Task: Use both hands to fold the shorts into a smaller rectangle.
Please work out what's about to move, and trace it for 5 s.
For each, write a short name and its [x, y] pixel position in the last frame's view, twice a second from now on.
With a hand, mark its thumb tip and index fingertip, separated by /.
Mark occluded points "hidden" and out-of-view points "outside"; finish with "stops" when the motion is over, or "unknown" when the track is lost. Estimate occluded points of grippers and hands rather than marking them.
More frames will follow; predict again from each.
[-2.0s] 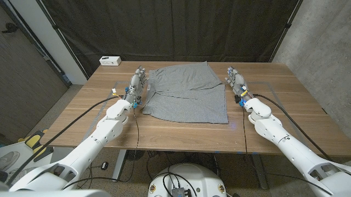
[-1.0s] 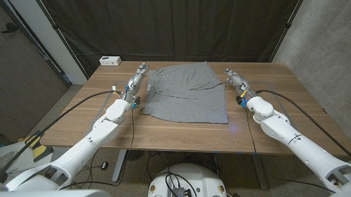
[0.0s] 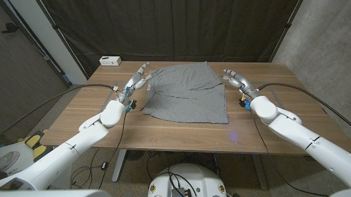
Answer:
left robot hand: [157, 73]/[149, 62] [158, 78]/[150, 64] [159, 84]/[152, 68] [159, 90]/[152, 72] [158, 96]/[150, 79] [156, 100]/[149, 84] [154, 105]/[150, 88] [151, 109]/[149, 92] [149, 113]/[149, 96] [148, 115]/[149, 98] [147, 116]/[150, 100]
right robot hand: [220, 77]/[224, 70] [219, 80]/[223, 72] [218, 84]/[222, 76] [217, 90]/[221, 81] [216, 95]/[220, 86] [214, 100]/[218, 91] [215, 106]/[218, 95] [216, 112]/[218, 100] [217, 118]/[218, 105] [218, 122]/[218, 109] [220, 124]/[219, 110]

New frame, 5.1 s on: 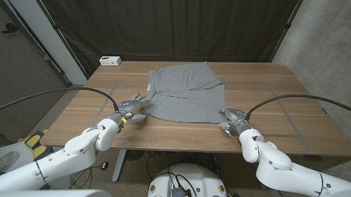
grey shorts: [188, 94] [188, 94] [187, 94] [187, 94] [187, 94] [186, 92] [185, 89] [183, 88] [181, 86] stops
left robot hand: [146, 116]/[150, 100] [149, 114]/[153, 102] [152, 111]/[155, 104] [151, 110]/[154, 103] [150, 109]/[152, 102] [146, 107]/[148, 99] [143, 101]/[145, 94] [141, 94]/[144, 88] [141, 87]/[143, 81] [137, 82]/[139, 76] [137, 78]/[139, 72]
right robot hand: [220, 124]/[219, 111] [220, 123]/[218, 112] [220, 121]/[218, 114] [220, 120]/[218, 115] [221, 118]/[220, 113] [222, 112]/[221, 107] [222, 107]/[221, 102] [220, 100]/[219, 95] [218, 92]/[216, 87] [218, 83]/[217, 78] [217, 77]/[215, 72]

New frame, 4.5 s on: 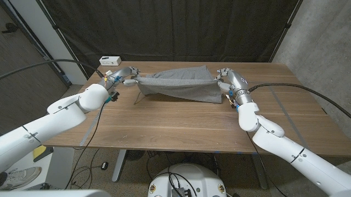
grey shorts: [181, 85] [181, 84] [181, 83] [181, 82] [180, 80] [177, 77] [175, 75] [174, 75] [173, 76] stops
left robot hand: [137, 82]/[139, 76] [137, 78]/[139, 72] [138, 75]/[140, 70] [142, 72]/[143, 68] [141, 70]/[142, 66] [137, 67]/[139, 62] [136, 65]/[137, 60] stops
right robot hand: [218, 83]/[217, 78] [217, 77]/[215, 72] [215, 71]/[214, 66] [213, 68]/[212, 63] [210, 64]/[209, 60] [207, 61]/[205, 56] [204, 59]/[202, 55] [203, 61]/[201, 57] [201, 63]/[200, 59] [199, 65]/[197, 61] [198, 64]/[195, 61]

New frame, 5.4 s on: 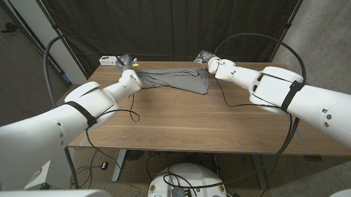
left robot hand: [137, 65]/[136, 59] [128, 68]/[118, 59] [141, 63]/[133, 57] [147, 66]/[140, 59] [150, 69]/[145, 61] [148, 73]/[145, 64] [146, 77]/[145, 67] [145, 80]/[146, 70] [145, 82]/[148, 71] [146, 82]/[150, 74] [147, 83]/[151, 76]
right robot hand: [198, 63]/[194, 61] [200, 60]/[196, 55] [200, 55]/[202, 50] [194, 60]/[194, 54] [190, 65]/[188, 59] [189, 71]/[187, 65] [189, 77]/[187, 71] [189, 81]/[187, 76] [189, 83]/[187, 78] [189, 84]/[188, 80] [189, 84]/[188, 81]

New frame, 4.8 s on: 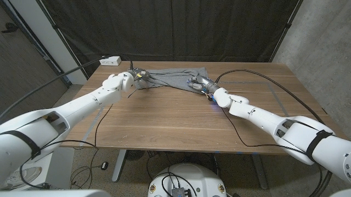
left robot hand: [146, 83]/[150, 76] [147, 83]/[151, 77] [148, 82]/[151, 77] [152, 80]/[155, 73] [156, 78]/[160, 70] [157, 77]/[161, 70] [155, 77]/[158, 70] [153, 77]/[156, 70] [151, 80]/[154, 74] [152, 83]/[155, 77] [152, 83]/[156, 77]

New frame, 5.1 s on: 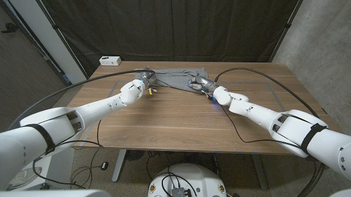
grey shorts: [173, 79] [174, 78] [176, 77] [178, 77] [181, 77] [184, 77] [185, 77] [187, 78] [189, 78] [191, 79] [193, 81]
left robot hand: [152, 83]/[156, 77] [153, 77]/[157, 72] [155, 71]/[159, 65] [159, 67]/[165, 61] [166, 65]/[173, 59] [171, 62]/[178, 57] [175, 62]/[182, 56] [180, 62]/[188, 57] [189, 65]/[196, 60] [197, 69]/[204, 64] [202, 73]/[208, 67]

